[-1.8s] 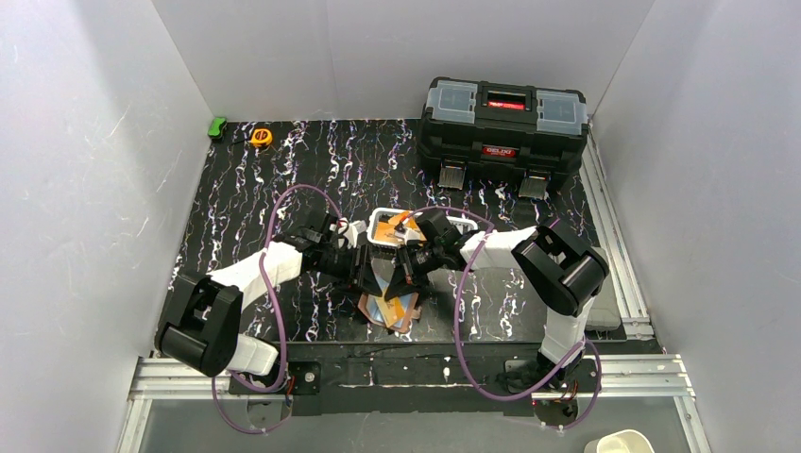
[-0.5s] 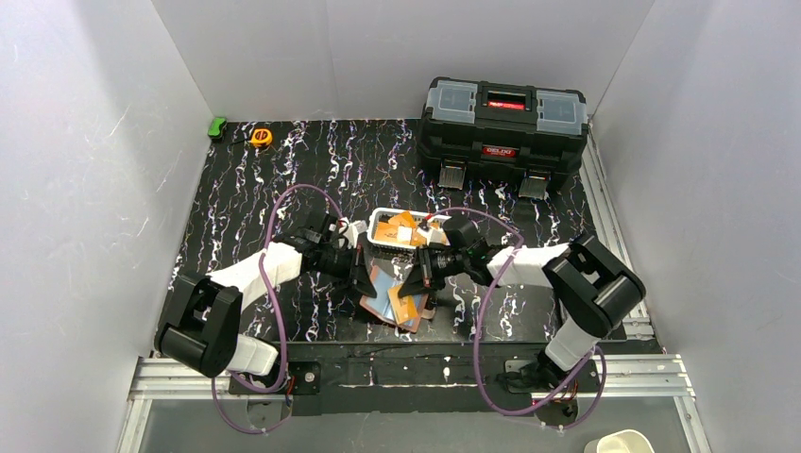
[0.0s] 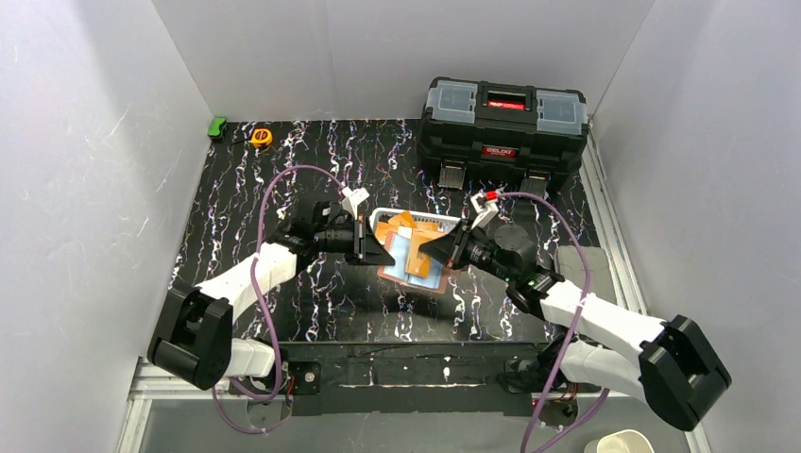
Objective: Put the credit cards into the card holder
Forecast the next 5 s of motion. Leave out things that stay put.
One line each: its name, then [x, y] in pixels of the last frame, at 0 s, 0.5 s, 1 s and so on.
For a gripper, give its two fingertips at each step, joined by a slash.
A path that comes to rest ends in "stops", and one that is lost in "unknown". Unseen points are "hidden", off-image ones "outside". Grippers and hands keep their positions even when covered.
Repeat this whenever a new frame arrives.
brown card holder with blue sleeves: [414, 262] [420, 241] [419, 239] [418, 237] [418, 235] [417, 234] [417, 232] [419, 228] [419, 225] [418, 227] [405, 267]
orange credit card: [422, 253] [433, 236] [434, 235] [434, 234] [433, 235] [430, 235] [428, 235] [427, 231] [424, 228] [422, 230] [412, 266]
left gripper: [396, 262]/[392, 264] [400, 242]/[398, 246] [399, 240]/[397, 244] [398, 238]/[396, 242] [398, 238]/[396, 241] [398, 236]/[396, 240] [398, 235]/[396, 238] [399, 232]/[397, 235] [399, 227]/[397, 231] [399, 230]/[397, 234] [389, 268]/[385, 271]
right gripper: [419, 247]/[422, 250] [435, 227]/[437, 231] [437, 226]/[439, 230] [438, 225]/[439, 230] [436, 227]/[438, 232] [432, 227]/[434, 232] [429, 226]/[432, 231] [430, 223]/[433, 228] [427, 220]/[429, 225] [423, 222]/[426, 226] [410, 257]/[413, 261]

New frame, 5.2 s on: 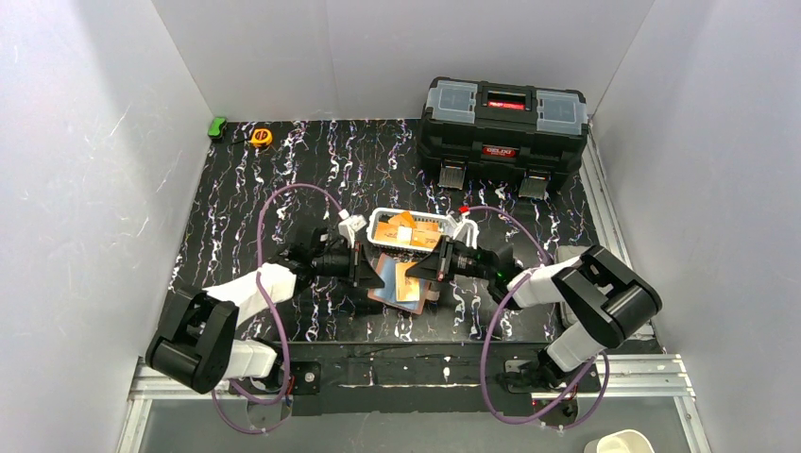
brown card holder with blue sleeves: [399, 284] [393, 292] [393, 293] [397, 293] [397, 295] [400, 297] [399, 292] [403, 276] [405, 243] [411, 215] [411, 207]
orange credit card: [408, 282] [405, 299] [403, 301] [406, 304] [411, 307] [410, 292] [408, 289] [413, 275] [418, 245] [424, 215] [430, 197]
left gripper: [384, 284]/[380, 287] [374, 295]/[371, 298] [377, 297]/[373, 300] [386, 292]/[382, 294] [386, 293]/[382, 295] [389, 293]/[386, 295] [389, 288]/[386, 292] [393, 272]/[389, 275] [398, 240]/[395, 244] [398, 213]/[396, 217] [398, 206]/[396, 210]
right gripper: [404, 273]/[408, 277] [399, 290]/[403, 294] [397, 292]/[401, 295] [401, 296]/[405, 298] [404, 297]/[408, 301] [407, 282]/[410, 285] [405, 280]/[409, 284] [410, 266]/[414, 270] [419, 236]/[420, 241] [426, 208]/[429, 212] [434, 190]/[436, 193]

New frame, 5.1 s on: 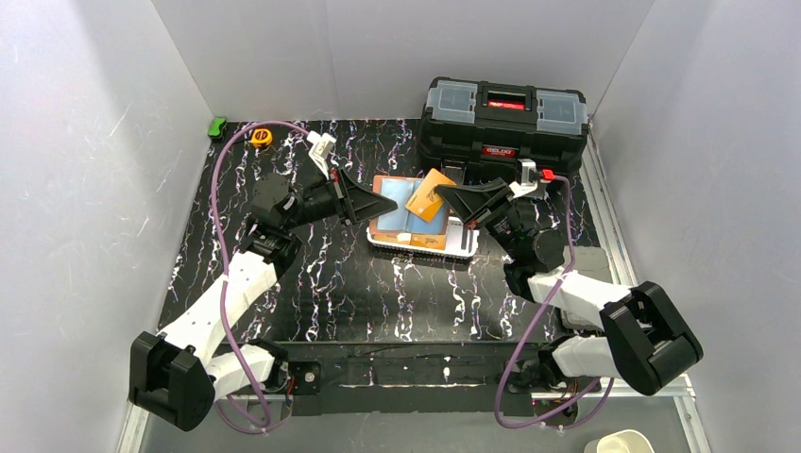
orange credit card: [431, 195] [426, 197] [420, 203] [415, 210] [413, 211] [413, 213] [412, 215] [407, 216] [405, 212] [404, 207] [401, 204]
right gripper: [434, 188]/[437, 191] [429, 189]/[431, 193] [423, 195]/[425, 199] [417, 201]/[420, 206] [415, 201]/[417, 206] [415, 204]/[418, 208] [413, 205]/[416, 209] [409, 206]/[411, 210] [407, 204]/[409, 208] [406, 200]/[408, 204] [403, 196]/[406, 200]

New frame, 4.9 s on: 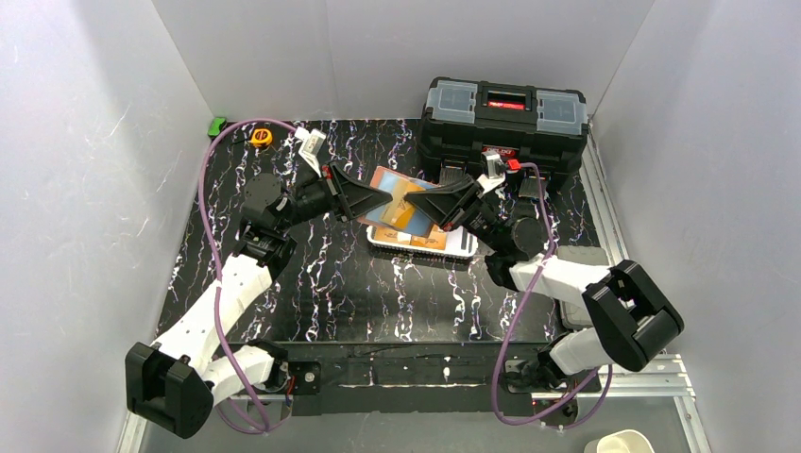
brown card holder with blue sleeves: [402, 203] [397, 200] [393, 201] [392, 203] [394, 205] [388, 204] [387, 219] [383, 226] [386, 254] [392, 290] [390, 300]
orange credit card: [402, 204] [399, 203] [397, 204] [396, 205] [397, 206] [393, 204] [383, 216] [374, 224] [374, 250] [380, 284] [376, 300]
left gripper: [393, 196]/[390, 200] [393, 199]/[390, 203] [392, 201]/[389, 205] [392, 202]/[389, 205] [390, 203]/[388, 206] [389, 202]/[387, 205] [388, 216]/[386, 220] [386, 227]/[383, 231] [386, 255]/[383, 259] [391, 288]/[386, 291] [393, 287]/[371, 293]
right gripper: [404, 196]/[407, 200] [399, 193]/[402, 197] [411, 196]/[403, 210] [412, 207]/[404, 216] [415, 209]/[411, 215] [408, 203]/[405, 213] [397, 219]/[392, 227] [389, 224]/[385, 231] [420, 242]/[416, 251] [428, 254]/[423, 264] [435, 239]/[429, 254]

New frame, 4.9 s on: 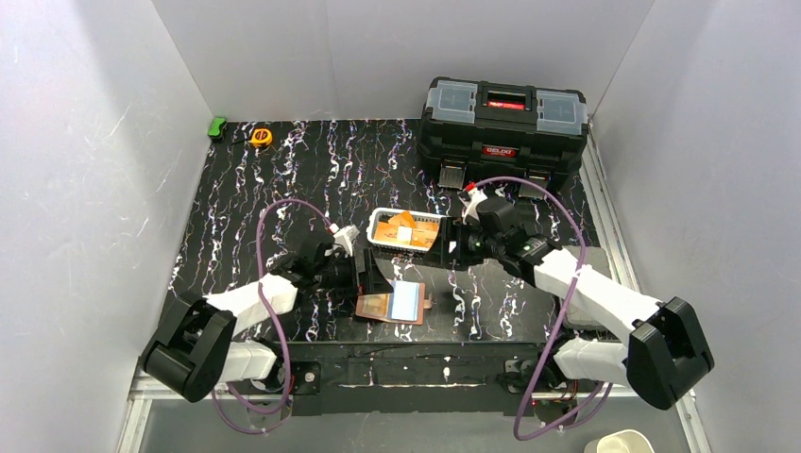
left gripper: [394, 289]/[373, 294] [386, 274]/[359, 286] [388, 257]/[363, 271] [402, 230]/[378, 247] [397, 227]/[374, 243] [393, 225]/[371, 239] [397, 220]/[373, 232] [408, 215]/[382, 225] stops
right gripper: [432, 249]/[425, 260] [454, 189]/[446, 220] [445, 198]/[442, 224] [440, 227]/[459, 233] [430, 232]/[451, 236] [416, 232]/[439, 235] [424, 228]/[448, 234] [437, 232]/[462, 243] [439, 233]/[462, 244] [436, 233]/[461, 243] [434, 235]/[451, 241]

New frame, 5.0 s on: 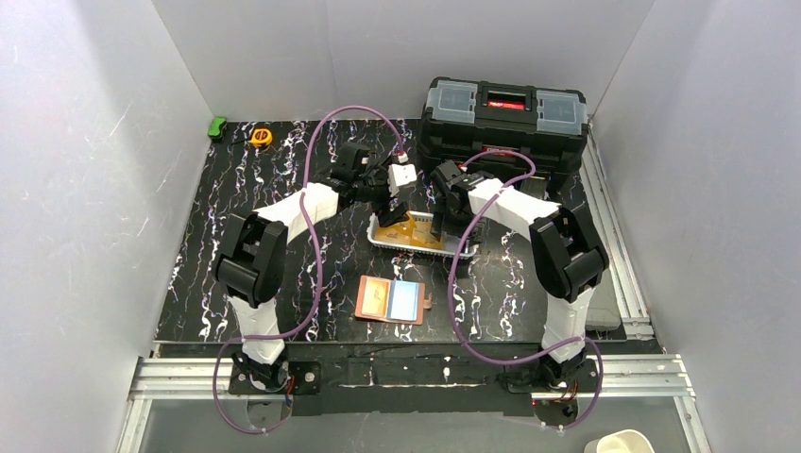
silver credit card with black stripe: [457, 237] [456, 237] [454, 237] [445, 238] [427, 234] [414, 231] [414, 231] [417, 229] [419, 193] [420, 188] [421, 185]
left gripper: [409, 216]/[382, 226] [409, 216]/[382, 226] [409, 216]/[382, 226] [406, 222]/[379, 232] [409, 200]/[383, 238] [415, 210]/[398, 239] [411, 222]/[403, 236] [413, 228]/[410, 232] [410, 202]/[408, 207] [413, 197]/[411, 202] [416, 195]/[413, 200]
right gripper: [433, 235]/[452, 241] [439, 234]/[448, 239] [444, 229]/[450, 233] [434, 233]/[440, 236] [417, 234]/[423, 237] [409, 233]/[414, 236] [412, 228]/[417, 231] [441, 188]/[436, 200] [445, 207]/[441, 214] [437, 194]/[436, 200] [429, 185]/[430, 190]

